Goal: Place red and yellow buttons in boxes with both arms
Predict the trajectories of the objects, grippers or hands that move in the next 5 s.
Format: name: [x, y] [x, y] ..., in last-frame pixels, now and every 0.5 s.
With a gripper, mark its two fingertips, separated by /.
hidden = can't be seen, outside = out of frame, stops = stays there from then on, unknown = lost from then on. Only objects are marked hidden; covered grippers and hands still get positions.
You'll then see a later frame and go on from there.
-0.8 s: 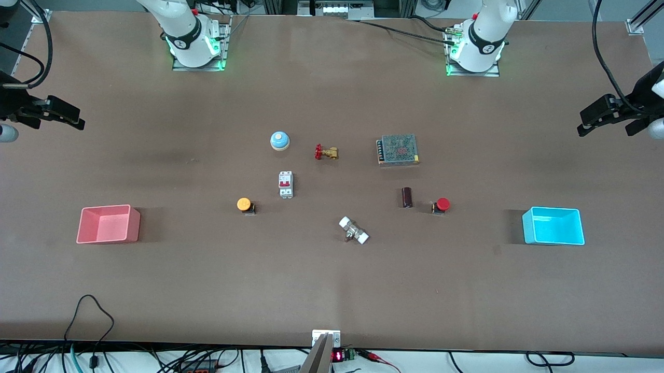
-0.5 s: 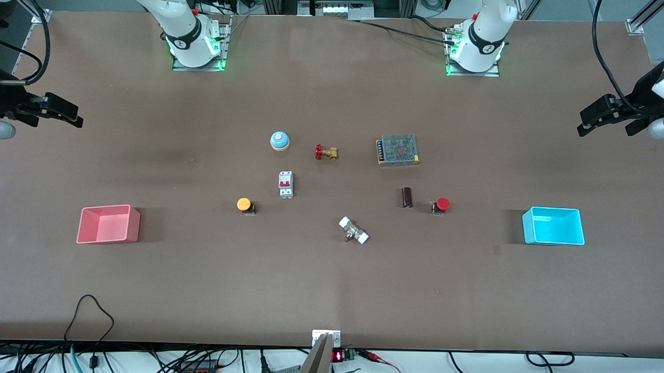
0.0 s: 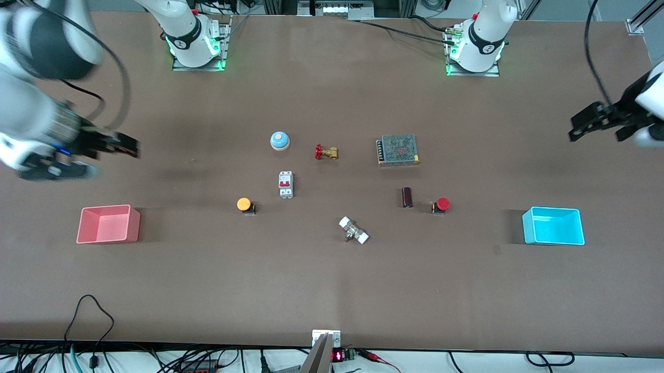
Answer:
yellow push button: [246, 206] [246, 206] [246, 206] [246, 206] [246, 206] [246, 206] [245, 207] [244, 208] [228, 208] [168, 209] [108, 209]
red push button: [440, 205] [440, 205] [440, 205] [440, 205] [440, 205] [446, 206] [467, 209] [488, 211] [509, 215] [534, 221] [558, 227]
robot's left gripper: [571, 138]/[614, 138] [510, 175]/[546, 176] [461, 202]/[492, 201] [436, 205]/[464, 204] [429, 203]/[456, 202] [432, 203]/[449, 202] [433, 203]/[445, 202] [454, 204]/[467, 203] [507, 211]/[520, 210] [552, 211]/[565, 212] [560, 224]/[573, 224]
robot's right gripper: [100, 157]/[137, 155] [179, 191]/[211, 187] [216, 200]/[246, 198] [230, 202]/[258, 200] [227, 205]/[254, 204] [228, 204]/[255, 203] [232, 204]/[252, 204] [237, 205]/[249, 205] [229, 213]/[240, 213] [130, 214]/[142, 215] [87, 206]/[99, 206]

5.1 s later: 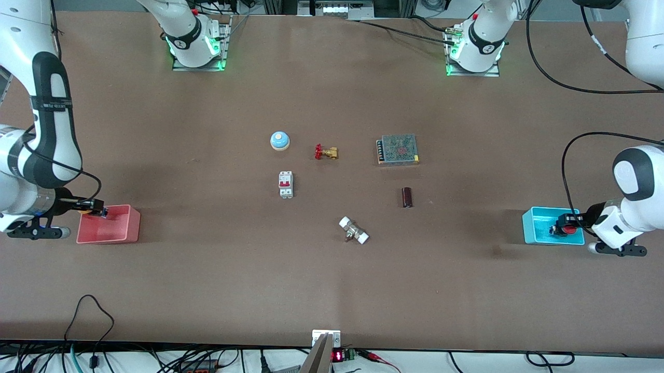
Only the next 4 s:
yellow push button: [93, 209] [100, 217] [106, 217] stops
robot's left gripper: [558, 225]/[570, 226] [551, 224]/[563, 225] [551, 228]/[572, 229] [557, 232]/[587, 235] [547, 223]/[582, 225] [556, 195]/[596, 195] [570, 157]/[616, 159] [576, 135]/[623, 138] [573, 135]/[619, 139]
robot's right gripper: [90, 207]/[101, 208] [97, 214]/[108, 214] [103, 215]/[113, 216] [106, 216]/[116, 216] [84, 224]/[111, 225] [71, 217]/[103, 216] [65, 179]/[102, 177] [41, 148]/[81, 148] [44, 143]/[83, 143]

